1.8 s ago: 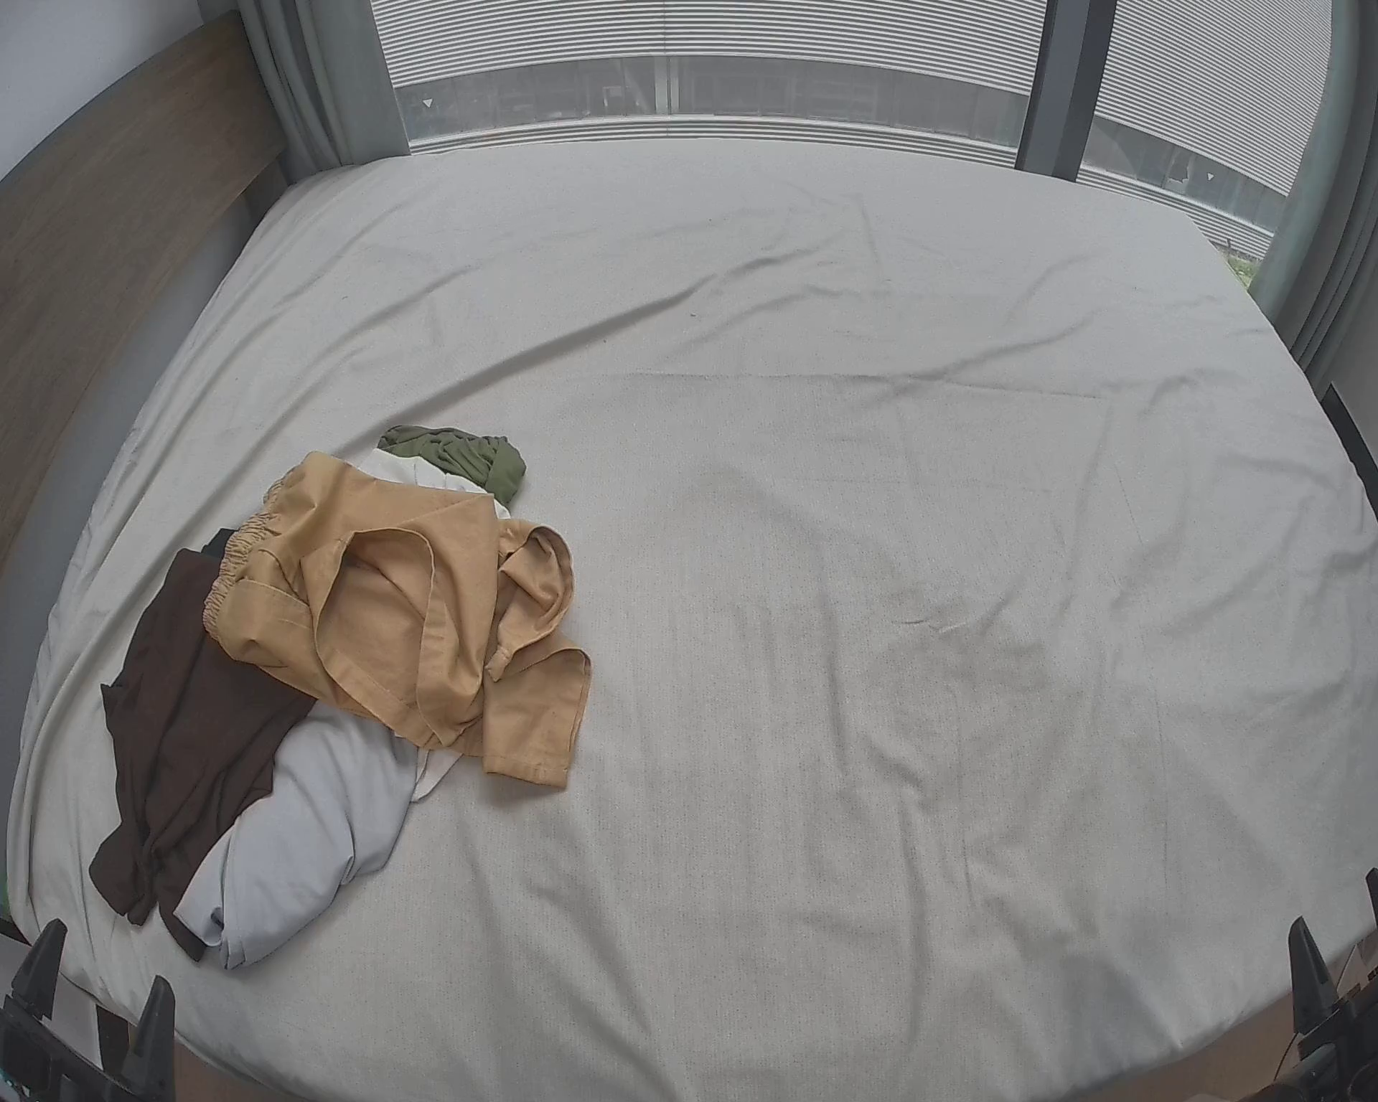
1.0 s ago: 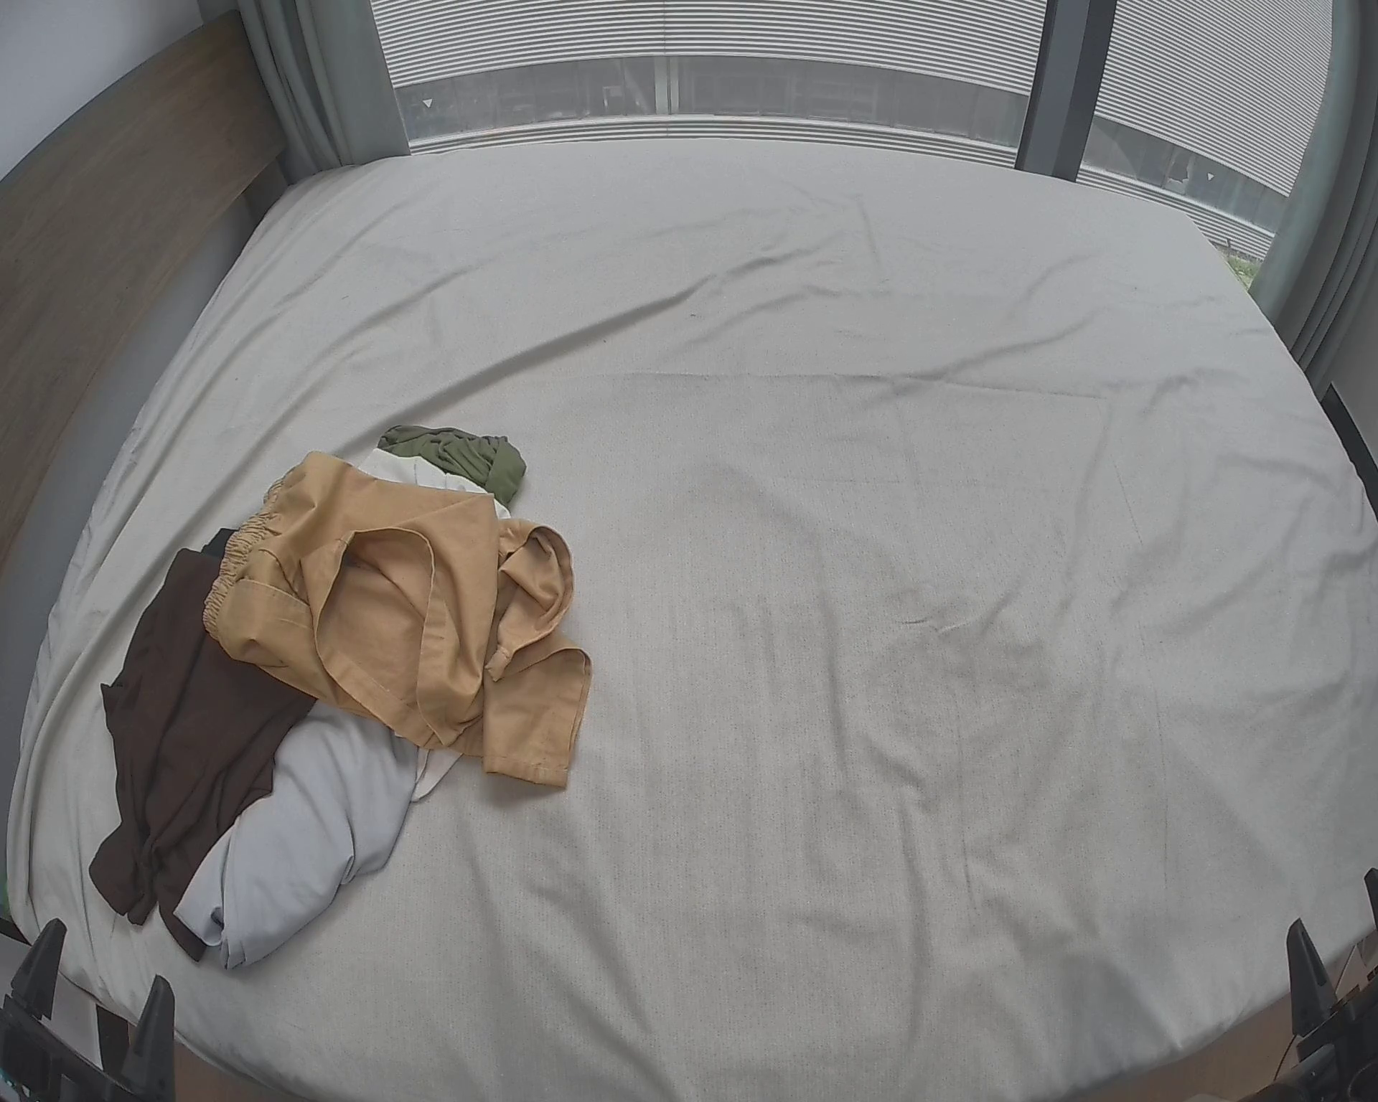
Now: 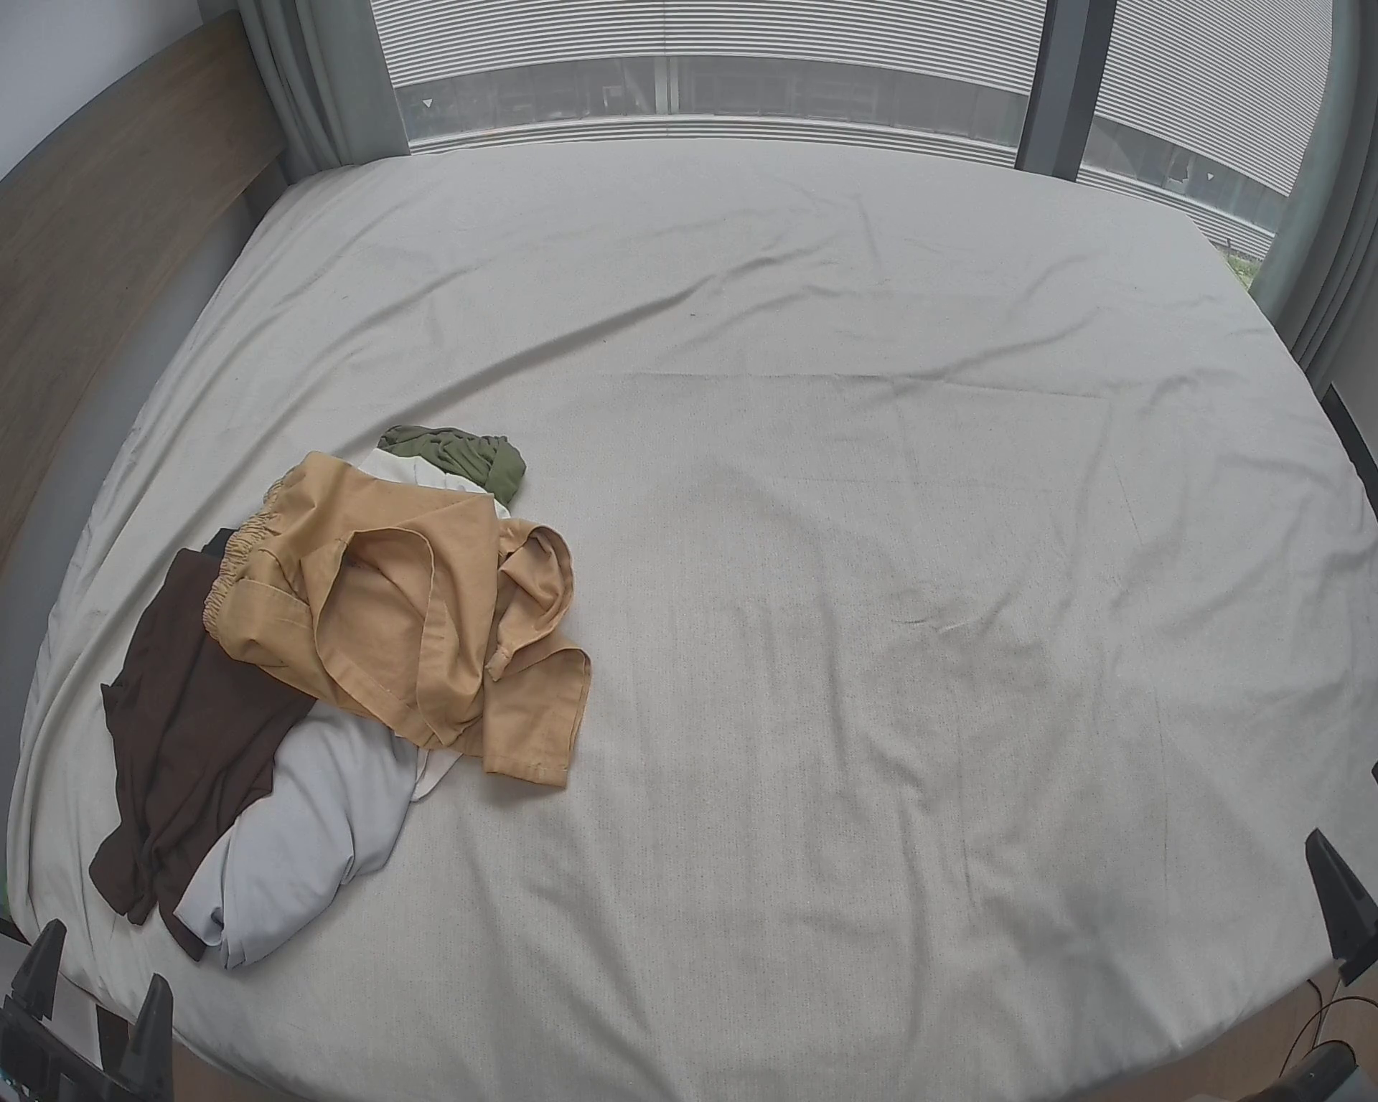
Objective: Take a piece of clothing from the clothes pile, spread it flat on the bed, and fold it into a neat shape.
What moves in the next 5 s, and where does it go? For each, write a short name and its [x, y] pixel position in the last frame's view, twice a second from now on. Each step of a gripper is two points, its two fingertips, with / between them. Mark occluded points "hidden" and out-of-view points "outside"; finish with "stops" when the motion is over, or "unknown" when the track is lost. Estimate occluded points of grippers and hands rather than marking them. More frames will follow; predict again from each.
robot's right gripper: [1314, 819]/[1374, 754] [1210, 660]/[1270, 618] [1008, 567]/[1084, 548] [851, 580]/[935, 574] [730, 645]/[823, 631] [624, 704]/[720, 694] [574, 725]/[670, 726] [518, 720]/[613, 739] [491, 730]/[584, 760] [482, 726]/[572, 760] [516, 744]/[530, 749]

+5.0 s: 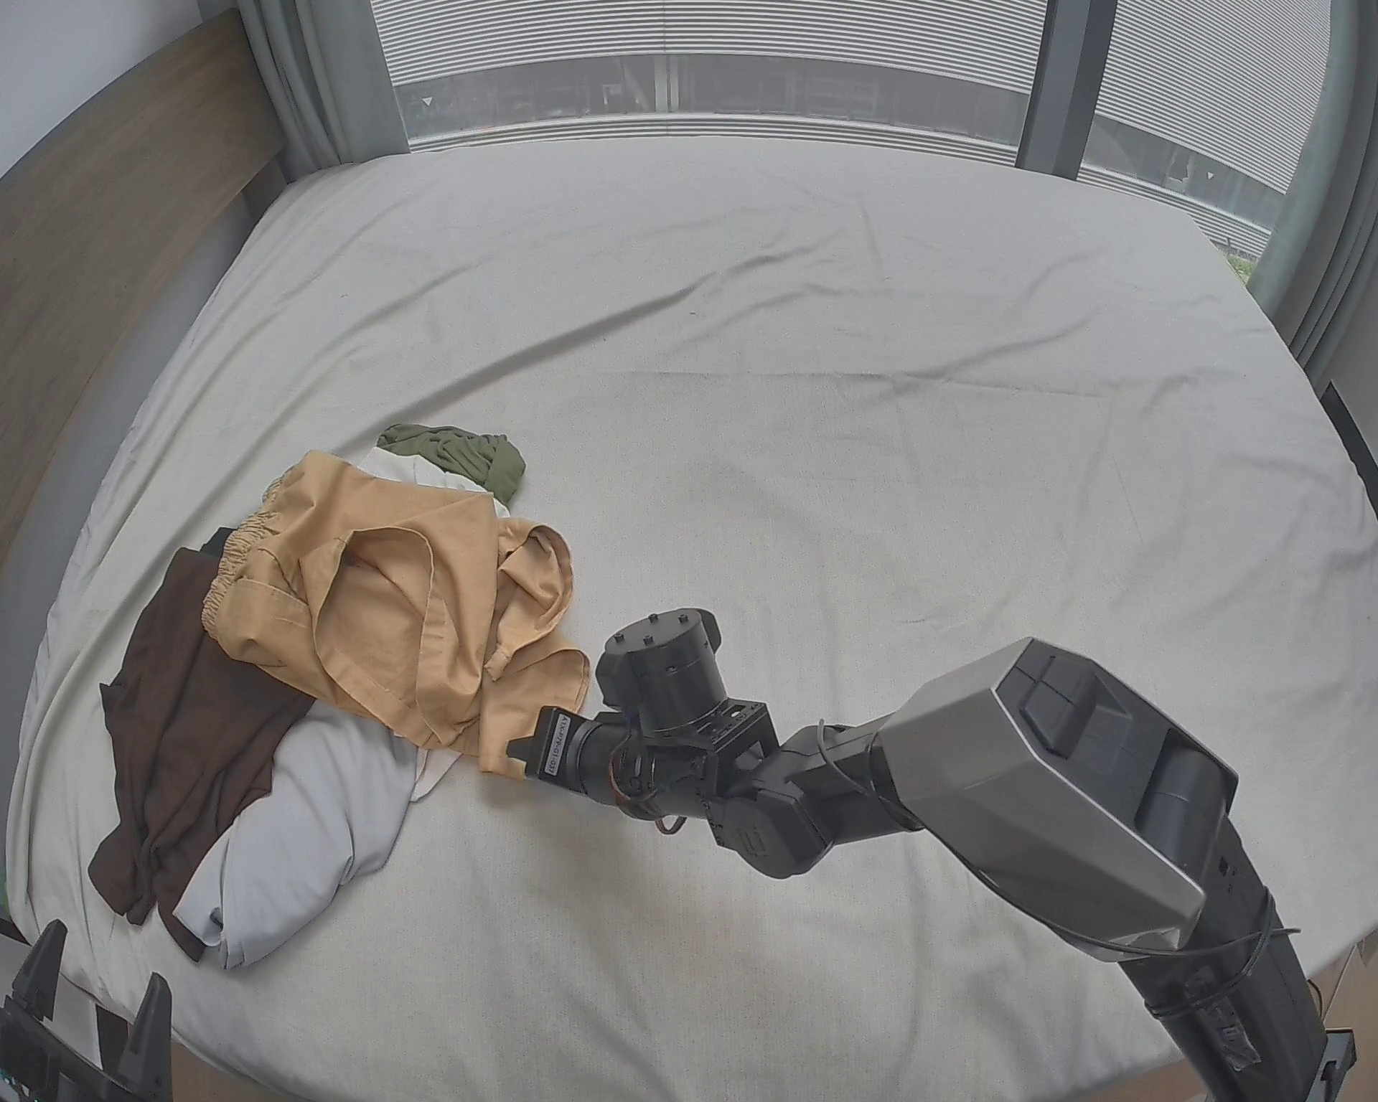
tan drawstring shorts: [403, 616] [424, 622] [446, 628] [493, 643] [535, 661] [584, 686] [633, 712] [679, 734] [722, 753] [754, 767] [758, 771]
robot's right gripper: [516, 744]/[530, 749] [565, 756]/[570, 758] [688, 771]/[693, 772] [758, 773]/[763, 774] [808, 792]/[814, 793] [876, 809]/[881, 809] [933, 829]/[938, 830] [976, 850]/[981, 850] [1021, 865]/[1025, 865] [1053, 866]/[1057, 866] [1054, 867]/[1058, 868]

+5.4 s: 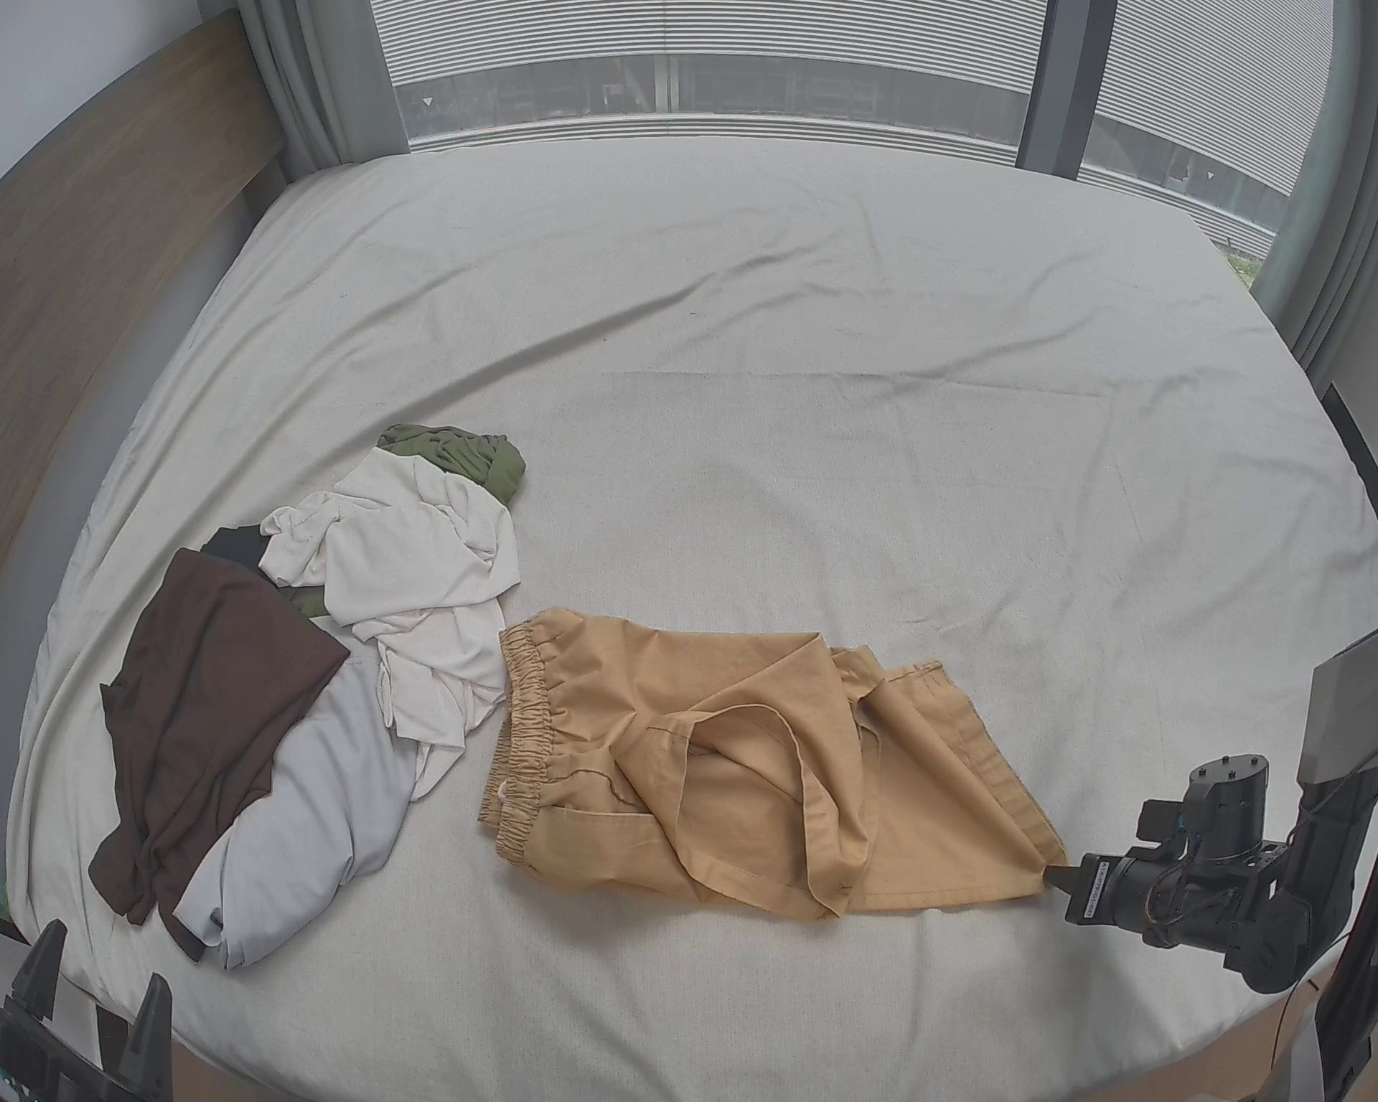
robot's left gripper: [62, 922]/[157, 976] [65, 922]/[164, 982] [63, 919]/[162, 981] outside/[6, 782] [170, 481]/[214, 461] [381, 648]/[447, 649] [451, 738]/[519, 737] [492, 777]/[560, 777] [503, 793]/[572, 788] [512, 786]/[577, 775] [551, 771]/[603, 739]
robot's right gripper: [1046, 866]/[1066, 867] [1039, 734]/[1105, 742] [994, 580]/[1050, 580] [972, 595]/[1028, 589] [954, 589]/[1005, 594] [911, 633]/[967, 632] [895, 659]/[954, 656] [886, 672]/[947, 668] stops

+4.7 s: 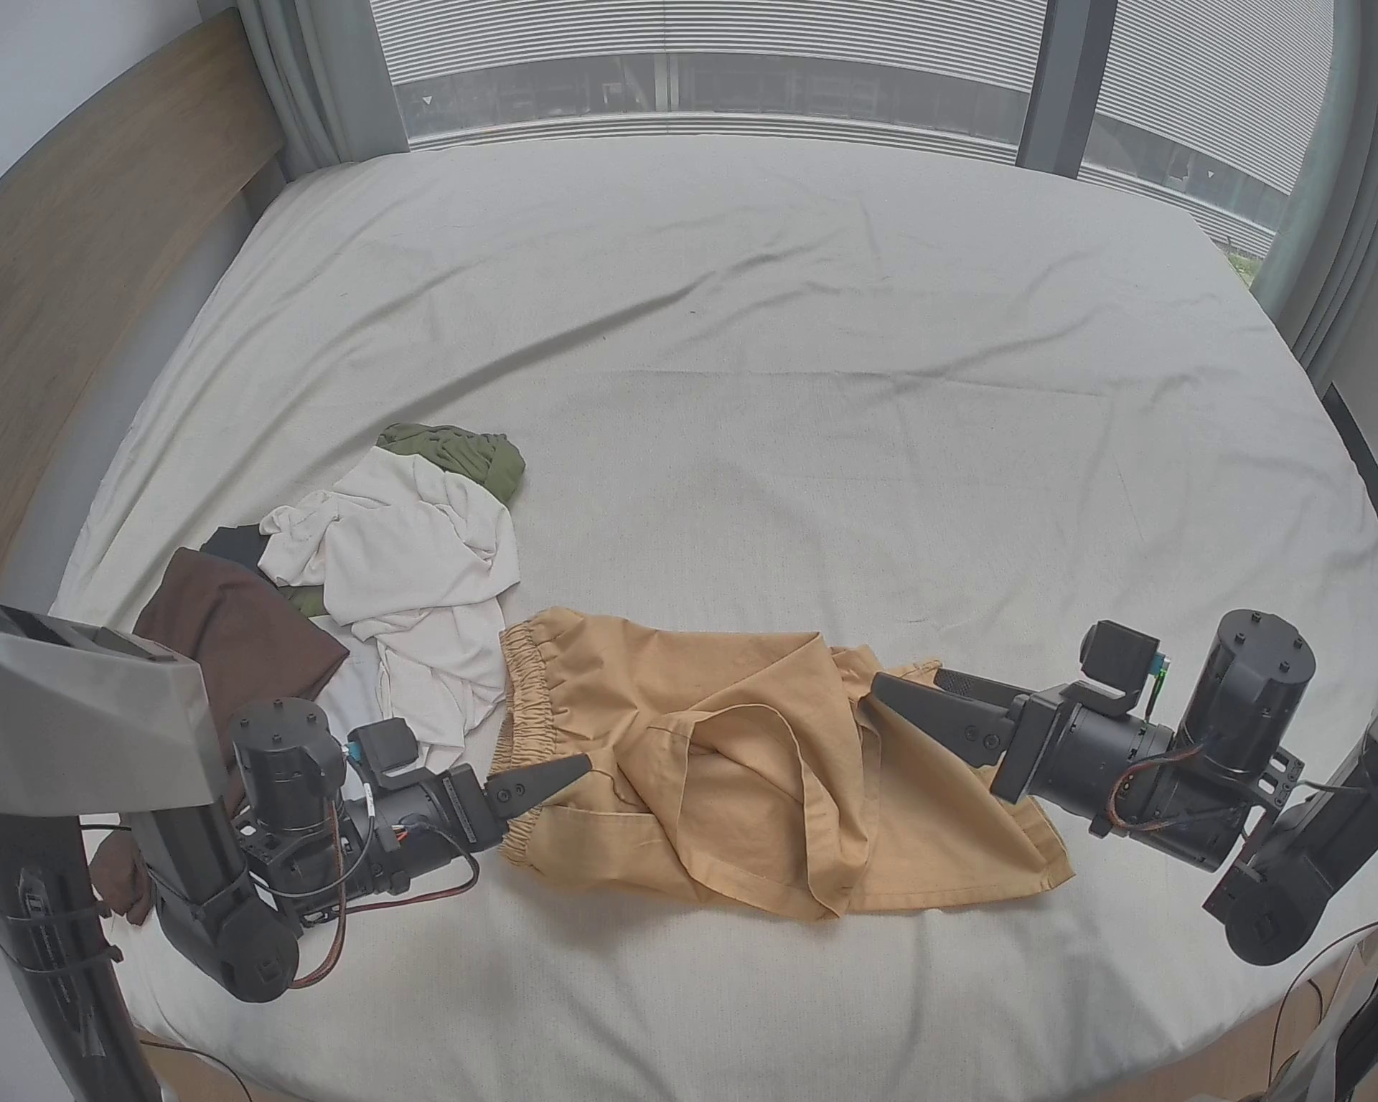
robot's left gripper: [527, 781]/[587, 758] [559, 781]/[612, 752] [598, 775]/[655, 752] [623, 778]/[641, 772] [571, 751]/[574, 750] [540, 724]/[543, 723] [550, 766]/[554, 766] [562, 773]/[566, 772] [560, 770]/[564, 769] [561, 757]/[565, 756] [564, 755]/[568, 754]
robot's right gripper: [880, 677]/[941, 671] [879, 678]/[940, 672] [879, 677]/[941, 671] [878, 678]/[940, 672] [858, 690]/[921, 680] [734, 713]/[814, 699] [661, 711]/[748, 707] [615, 731]/[705, 727] [650, 708]/[666, 709] [751, 713]/[755, 714] [838, 731]/[840, 732]

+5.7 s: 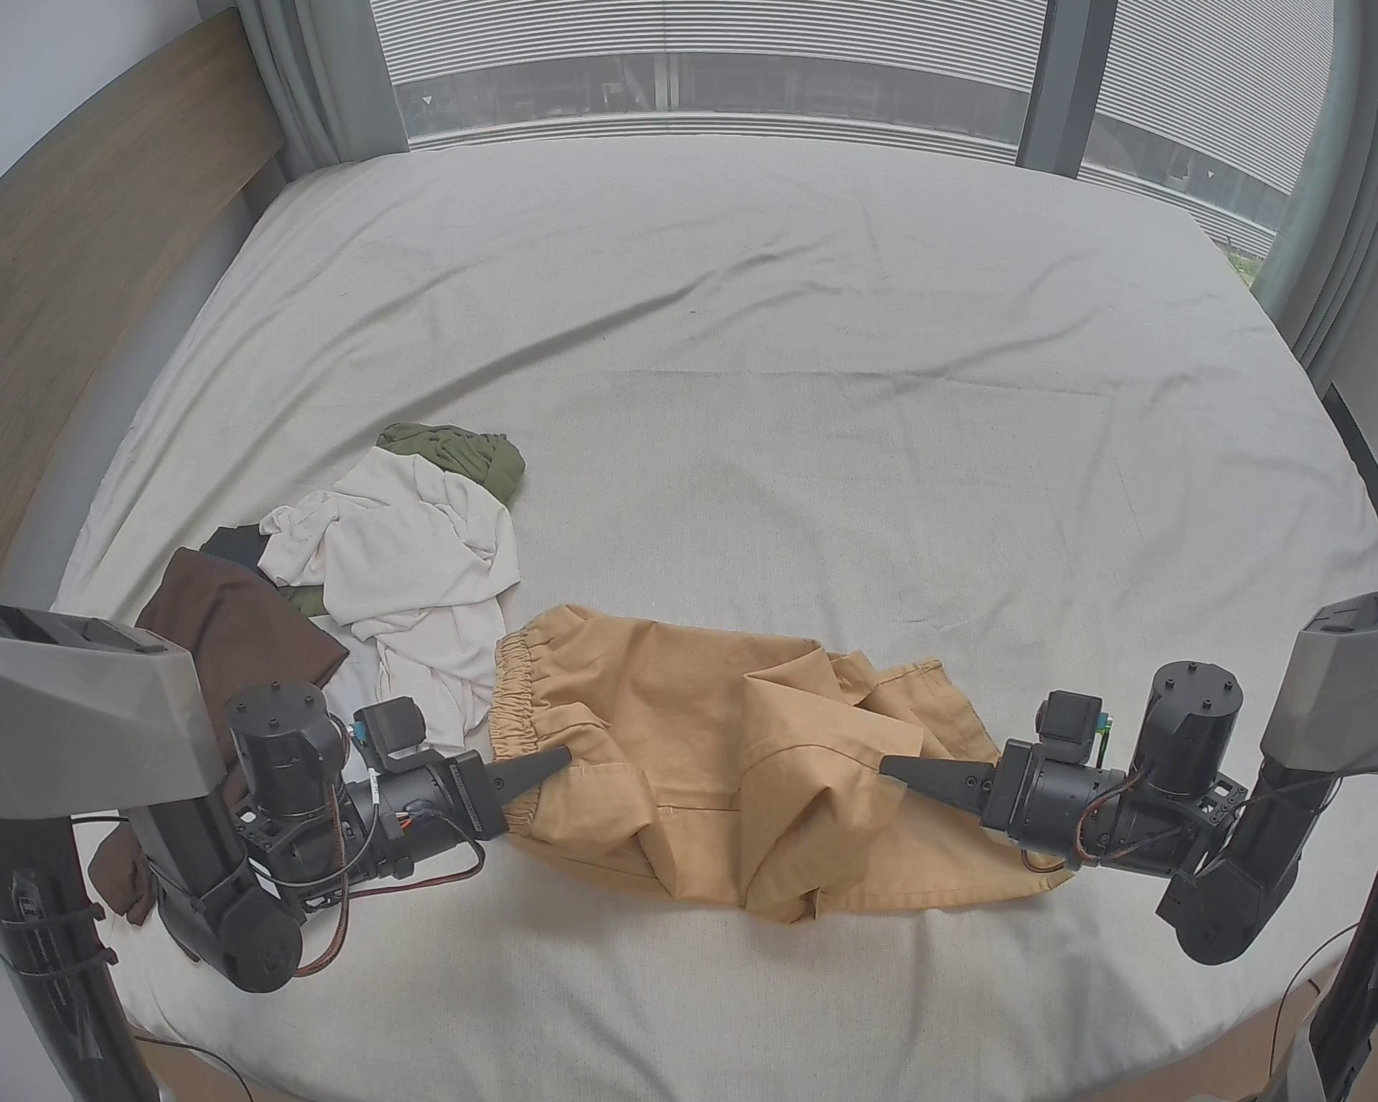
tan drawstring shorts: [760, 771] [760, 771] [760, 771] [760, 771] [762, 767] [764, 746] [767, 725] [767, 712] [767, 698] [769, 679] [774, 657]
robot's left gripper: [562, 753]/[566, 753] [564, 754]/[568, 754] [565, 755]/[568, 754] [565, 755]/[569, 754] [562, 731]/[566, 730] [536, 625]/[539, 624] [501, 597]/[504, 595] [468, 574]/[471, 572] [448, 557]/[450, 555] [437, 544]/[440, 542] [428, 520]/[431, 519]
robot's right gripper: [883, 758]/[893, 767] [828, 723]/[859, 751] [779, 729]/[814, 754] [798, 735]/[801, 737] [836, 687]/[838, 688] [941, 585]/[941, 587] [990, 536]/[990, 538] [1025, 507]/[1025, 510] [1050, 490]/[1050, 493] [1074, 465]/[1074, 468] [1102, 425]/[1102, 428]

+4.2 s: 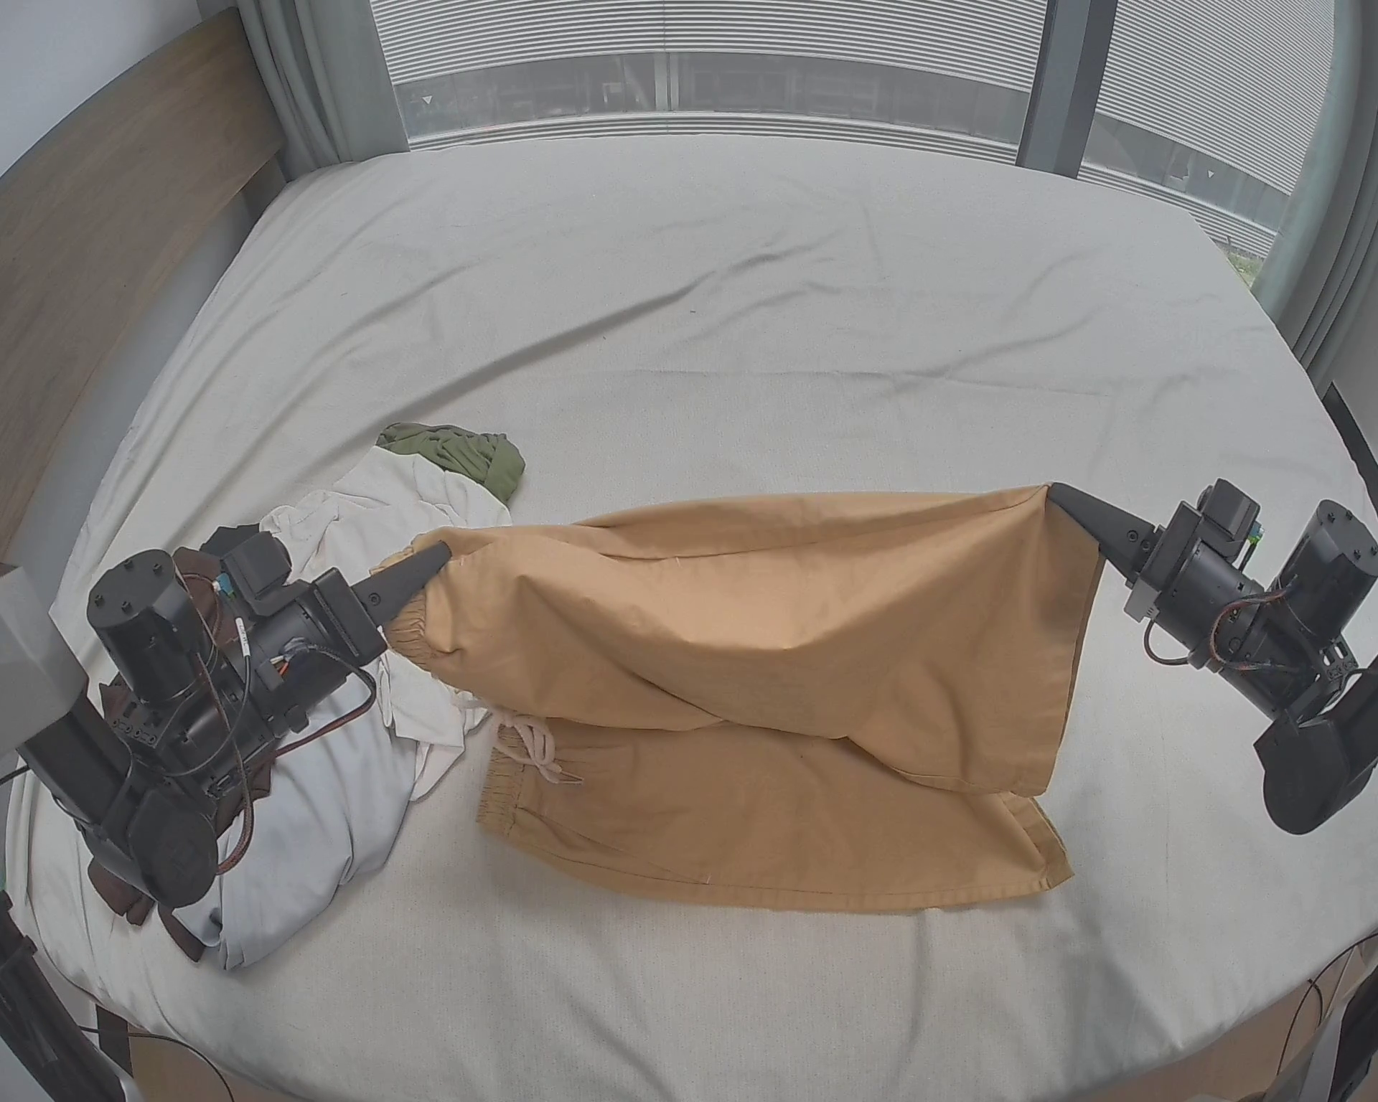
tan drawstring shorts: [767, 693] [771, 670] [775, 653] [775, 654] [772, 656] [769, 654] [766, 638] [759, 631] [752, 637] [751, 658] [754, 680]
robot's left gripper: [439, 550]/[442, 548] [436, 539]/[439, 537] [423, 514]/[426, 512] [422, 511]/[425, 509] [402, 505]/[405, 503] [411, 518]/[414, 517] [429, 466]/[432, 464] [438, 423]/[441, 420] [451, 435]/[455, 433] [429, 450]/[466, 419] [417, 479]/[468, 435]
robot's right gripper: [1060, 484]/[1060, 487] [1087, 441]/[1087, 444] [1106, 426]/[1106, 429] [1105, 431]/[1104, 433] [1111, 416]/[1111, 419] [1096, 433]/[1096, 436] [1085, 394]/[1086, 397] [1045, 370]/[1046, 372] [1018, 388]/[1019, 390] [1000, 381]/[1005, 396] [1008, 402]/[1025, 444]

